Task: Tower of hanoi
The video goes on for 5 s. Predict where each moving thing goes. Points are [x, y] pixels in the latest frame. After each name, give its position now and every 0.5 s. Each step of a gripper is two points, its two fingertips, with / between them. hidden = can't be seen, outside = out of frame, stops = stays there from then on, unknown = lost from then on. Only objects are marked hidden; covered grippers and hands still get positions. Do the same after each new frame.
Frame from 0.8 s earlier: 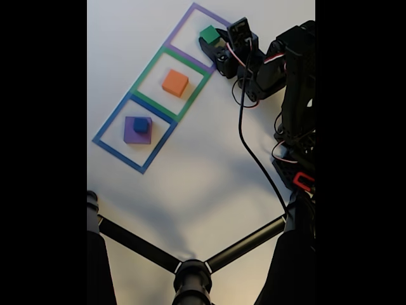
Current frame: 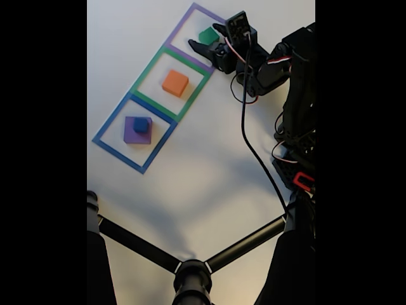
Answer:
black robot gripper: [213, 25]/[189, 41] [213, 6]/[204, 11] [215, 30]/[209, 39] [215, 47]/[206, 70] [198, 69]/[185, 105] [180, 85]/[166, 131] [170, 93]/[161, 141] [164, 99]/[157, 148] [155, 103]/[150, 152] [146, 108]/[142, 155] [140, 111]/[136, 155]

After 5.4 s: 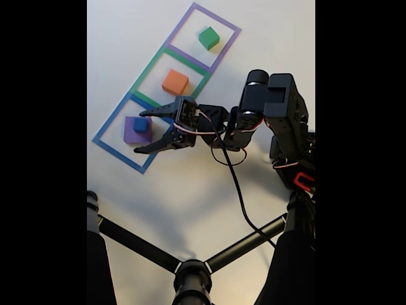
small blue cube: [141, 125] [141, 125] [141, 125] [136, 123] [127, 106] [149, 61] hidden hidden [233, 4] [227, 15] [222, 20]
black robot gripper: [140, 114]/[134, 151] [138, 115]/[134, 141] [139, 117]/[134, 135] [134, 116]/[129, 132] [127, 98]/[121, 115] [153, 52]/[143, 71] [204, 17]/[194, 31] [247, 0]/[240, 1] [242, 0]/[226, 12] [234, 10]/[219, 18] [229, 15]/[214, 23]

